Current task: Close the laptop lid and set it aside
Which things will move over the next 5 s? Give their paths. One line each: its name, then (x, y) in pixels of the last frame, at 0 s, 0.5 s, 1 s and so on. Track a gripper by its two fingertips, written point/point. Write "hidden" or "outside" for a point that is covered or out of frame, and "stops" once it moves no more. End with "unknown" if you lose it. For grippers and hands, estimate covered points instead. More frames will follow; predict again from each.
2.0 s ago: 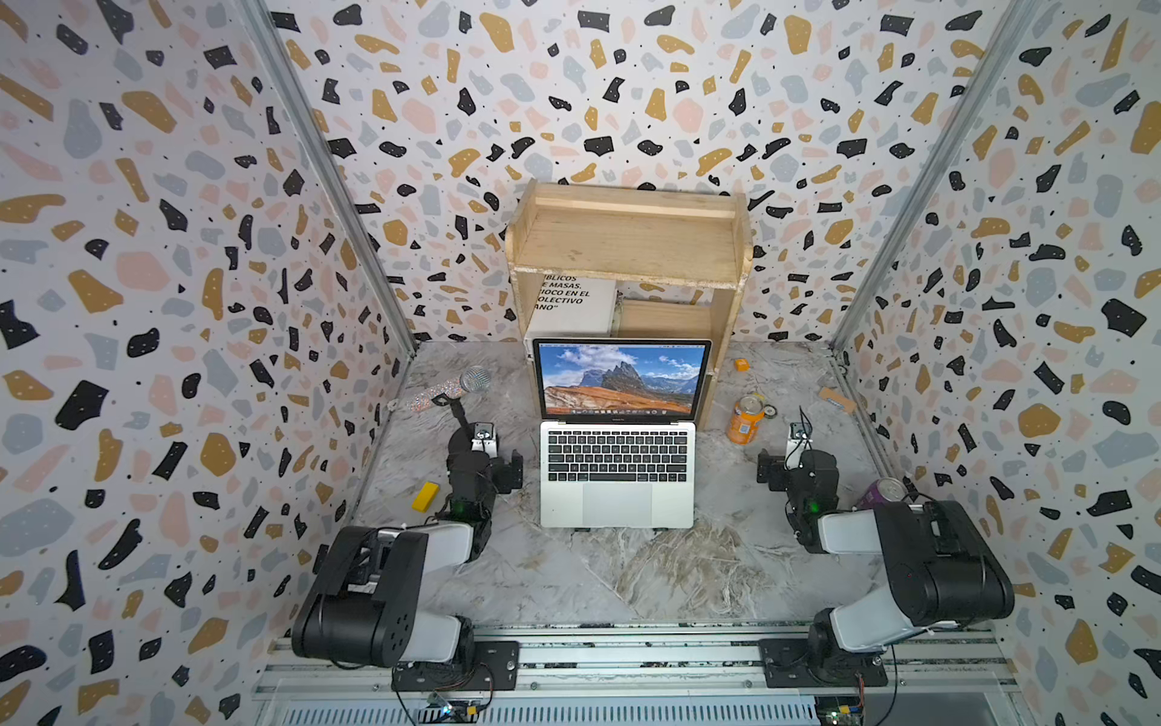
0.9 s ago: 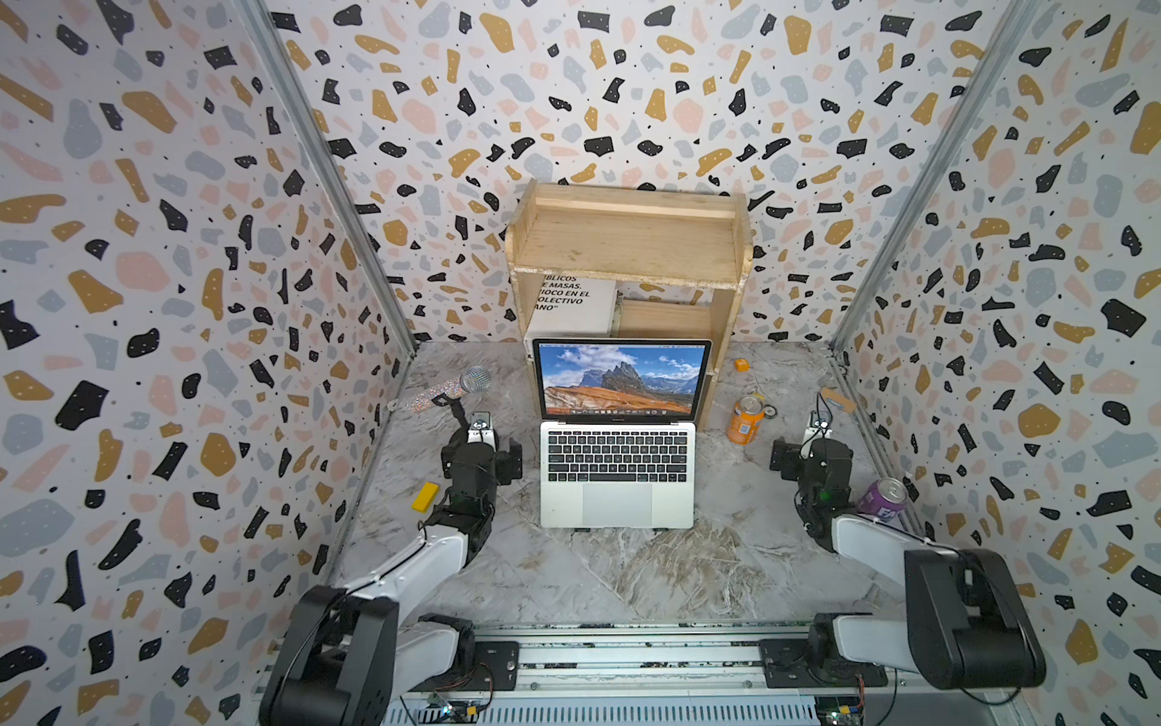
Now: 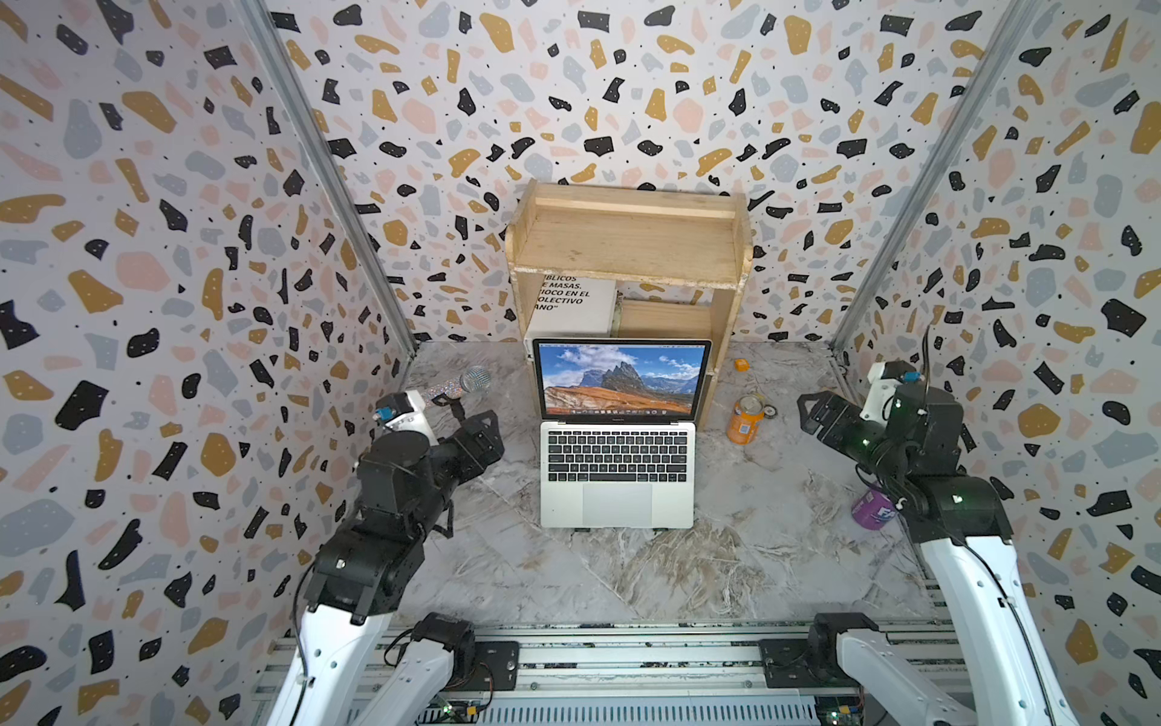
robot's left gripper: (452, 439)/(497, 415) (484, 363)/(531, 339) (499, 354)/(546, 333) (505, 352)/(553, 333) (512, 355)/(560, 338) (510, 353)/(558, 335) (508, 342)/(556, 323) (510, 345)/(557, 327) (512, 351)/(559, 333) (516, 356)/(563, 338) (517, 361)/(563, 343)
robot's right gripper: (800, 398)/(836, 419) (761, 345)/(792, 366) (720, 321)/(755, 342) (695, 331)/(731, 348) (691, 333)/(728, 350) (691, 333)/(727, 349) (690, 333)/(725, 349) (689, 335)/(724, 351) (689, 339)/(724, 354) (690, 345)/(726, 359) (691, 349)/(727, 363)

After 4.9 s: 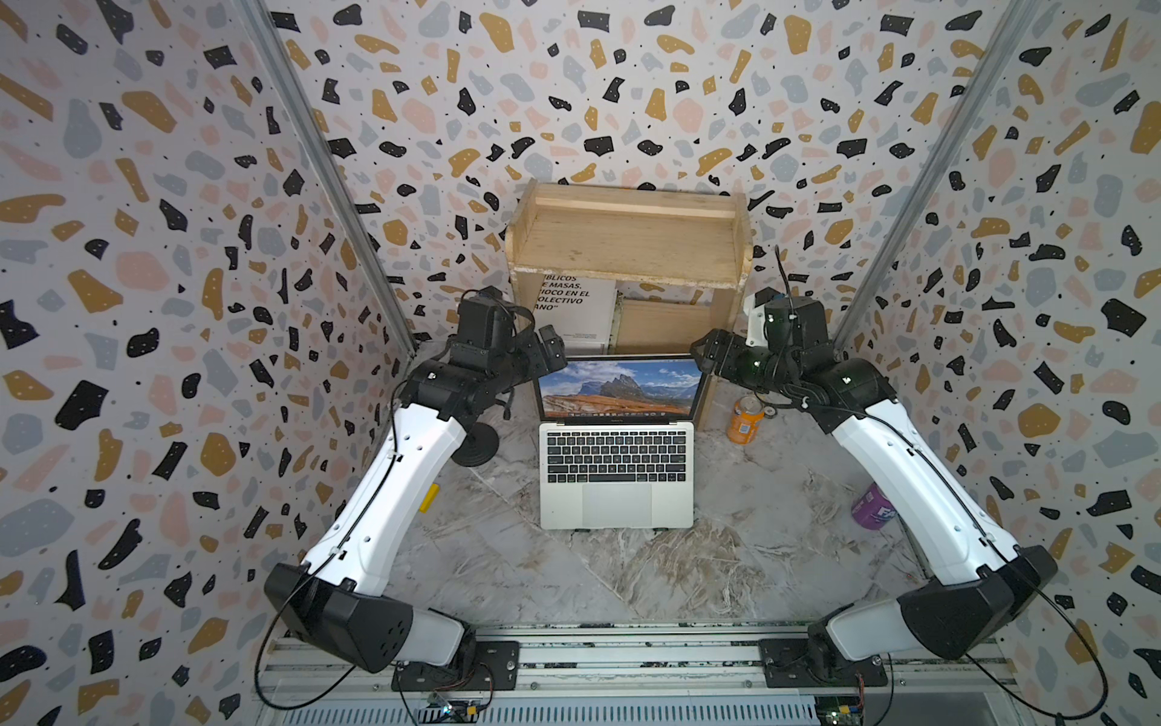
silver laptop: (619, 441) (619, 444) (619, 448) (619, 454) (617, 461) (617, 468) stops
robot's left gripper: (517, 360)/(563, 343) (518, 366)/(565, 349) (520, 374)/(566, 358) (521, 384)/(568, 369) (520, 397)/(567, 383) (520, 407)/(567, 394) (521, 415)/(567, 402) (520, 425)/(566, 413) (522, 432)/(568, 420) (520, 440)/(567, 429) (519, 448)/(565, 437)
robot's right gripper: (691, 348)/(727, 362) (692, 354)/(728, 367) (692, 361)/(728, 374) (690, 371)/(726, 383) (688, 383)/(724, 395) (688, 393)/(724, 404) (690, 399)/(726, 409) (691, 408)/(727, 418) (692, 414)/(728, 424) (691, 424)/(727, 433) (692, 432)/(729, 441)

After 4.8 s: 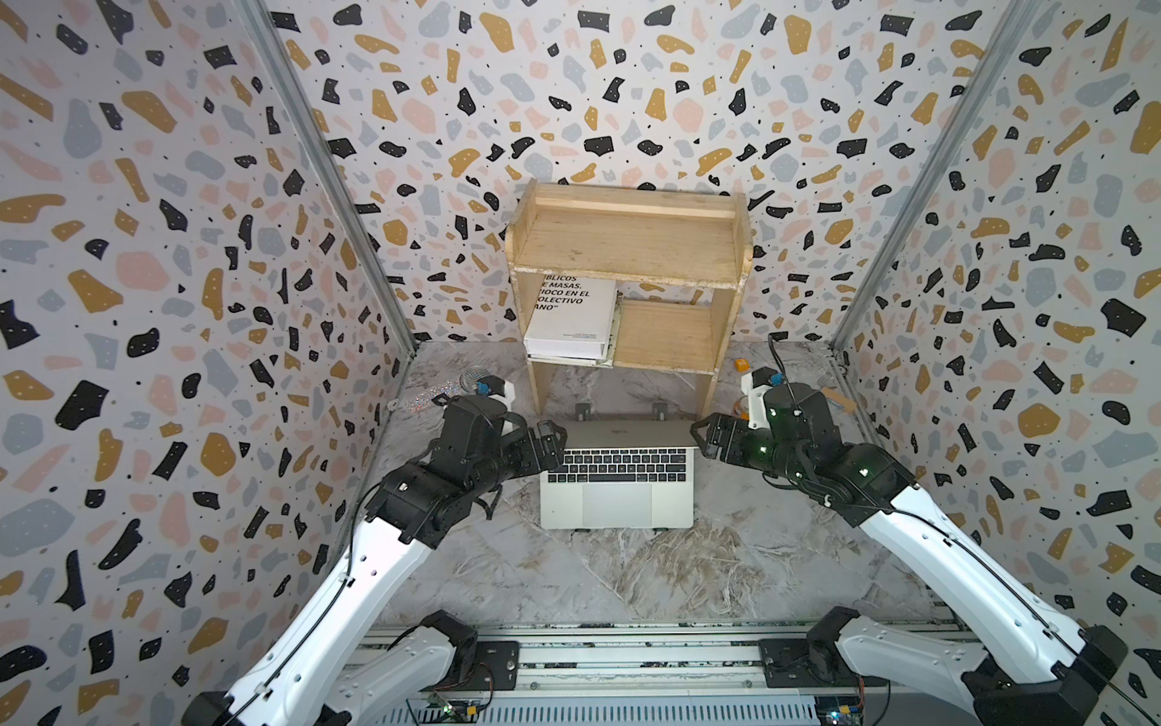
robot's left gripper: (520, 444)/(566, 433) (517, 455)/(563, 444) (515, 464)/(561, 452) (512, 470)/(558, 458) (510, 482)/(556, 470) (510, 493)/(555, 481) (511, 501)/(555, 489) (512, 506)/(556, 493) stops
robot's right gripper: (692, 429)/(729, 438) (689, 439)/(726, 447) (689, 448)/(726, 455) (693, 452)/(729, 459) (694, 464)/(730, 471) (694, 475)/(730, 482) (693, 484)/(729, 491) (692, 489)/(729, 496) (690, 492)/(727, 498) stops

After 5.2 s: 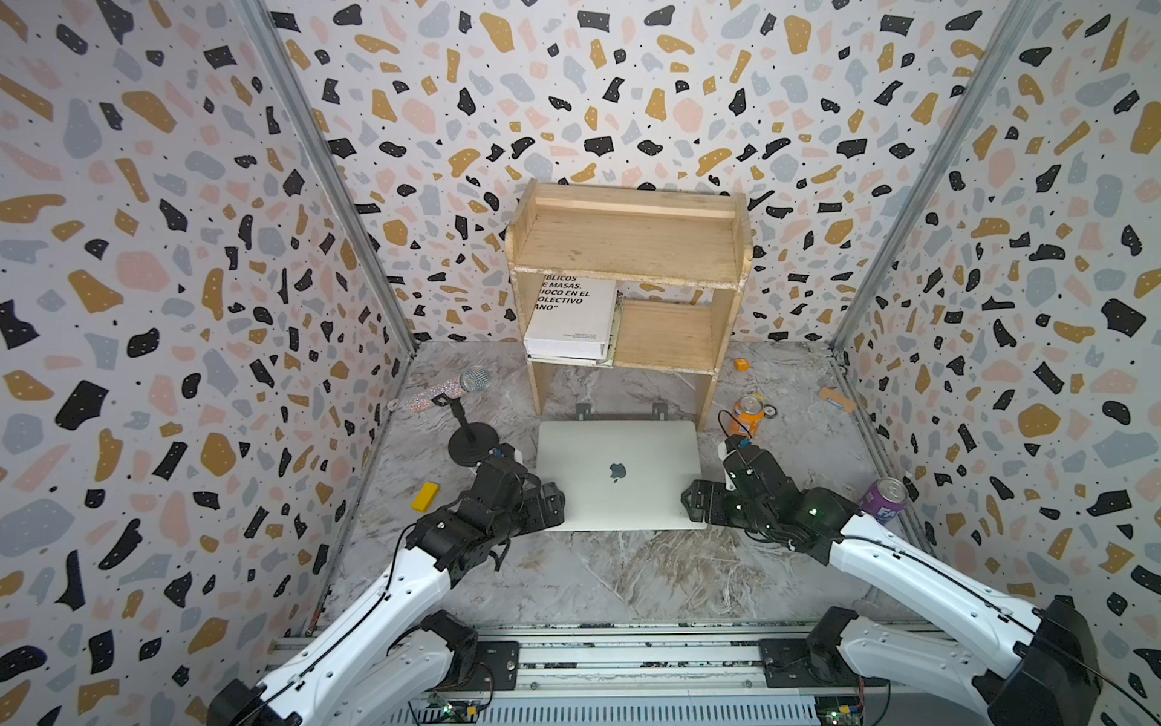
robot's left gripper: (520, 509)/(564, 496) (523, 508)/(566, 495) (526, 507)/(568, 493) (527, 507)/(569, 493) (527, 507)/(570, 493) (527, 510)/(569, 496) (523, 502)/(566, 489) (515, 485)/(558, 472) (527, 469)/(569, 459) (548, 461)/(587, 454) (550, 458)/(589, 452)
robot's right gripper: (684, 497)/(722, 503) (680, 497)/(719, 503) (676, 498)/(715, 503) (673, 498)/(713, 503) (676, 499)/(716, 504) (673, 500)/(713, 506) (675, 499)/(713, 505) (668, 484)/(708, 486) (661, 479)/(700, 480) (653, 470)/(690, 471) (658, 461)/(690, 463)

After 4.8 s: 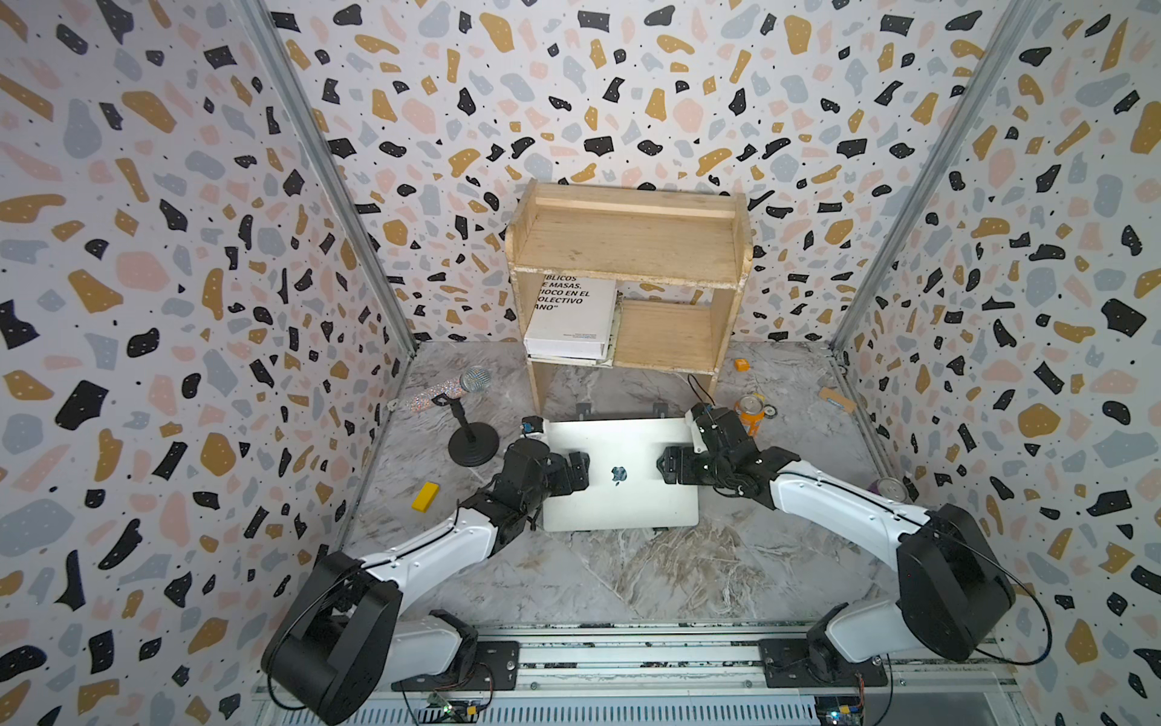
robot's left gripper: (551, 461)/(589, 455) (545, 454)/(585, 448) (542, 457)/(583, 450) (545, 463)/(585, 458) (538, 482)/(578, 475) (541, 489)/(580, 483) (545, 492)/(583, 488) (548, 494)/(585, 490) (549, 493)/(586, 488) (549, 486)/(587, 480) (548, 482)/(587, 476)
robot's right gripper: (656, 464)/(691, 466) (663, 464)/(686, 465) (663, 465)/(686, 465) (656, 468)/(690, 468) (661, 486)/(692, 487) (658, 491)/(687, 493) (661, 496)/(687, 498) (662, 496)/(686, 498) (662, 494)/(685, 496) (662, 489)/(686, 491) (662, 482)/(685, 484)

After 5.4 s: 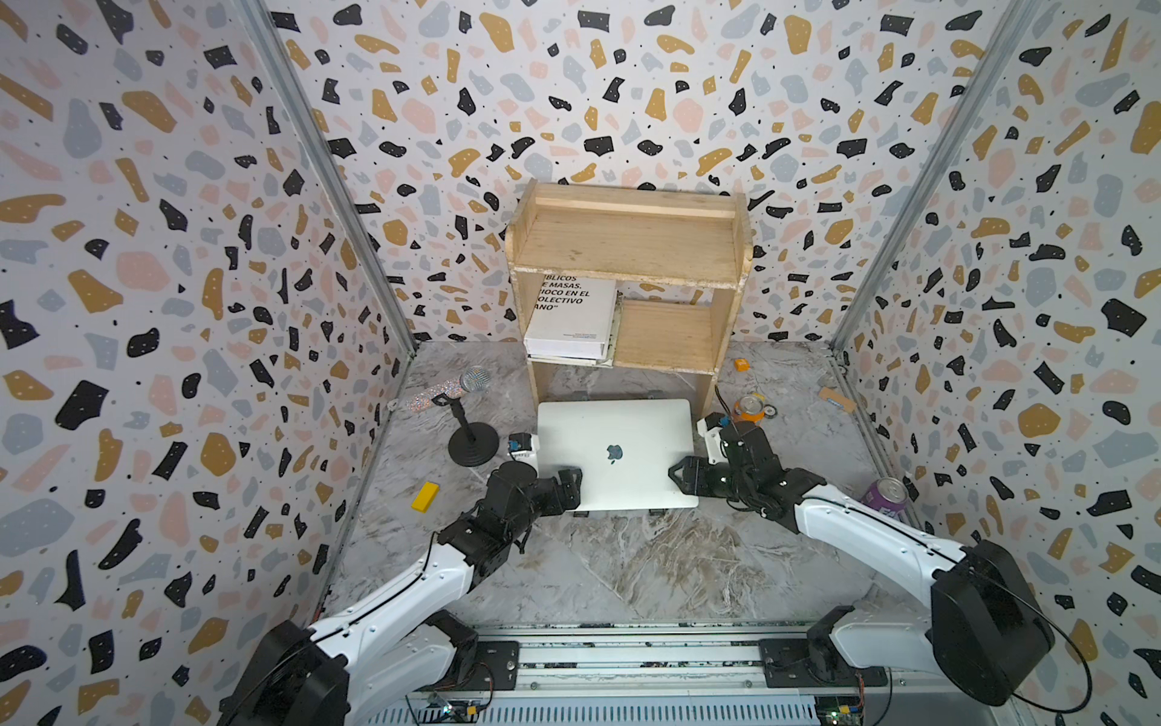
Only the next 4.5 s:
silver laptop: (615, 456) (615, 458) (615, 461) (616, 460) (617, 458) (619, 456) (620, 448) (626, 439) (627, 432) (628, 428)
robot's left gripper: (545, 476)/(583, 471) (545, 478)/(580, 472) (542, 481)/(576, 474) (540, 477)/(574, 470) (542, 476)/(573, 467) (542, 471)/(570, 461) (546, 466)/(568, 453) (562, 454)/(572, 444) (570, 451)/(576, 444) (570, 439)/(573, 434)
robot's right gripper: (667, 473)/(687, 475) (670, 471)/(687, 473) (670, 476)/(685, 480) (671, 476)/(685, 480) (676, 472)/(688, 476) (679, 469)/(689, 474) (686, 458)/(693, 464) (692, 458)/(696, 463) (696, 450)/(699, 456) (703, 433)/(704, 438)

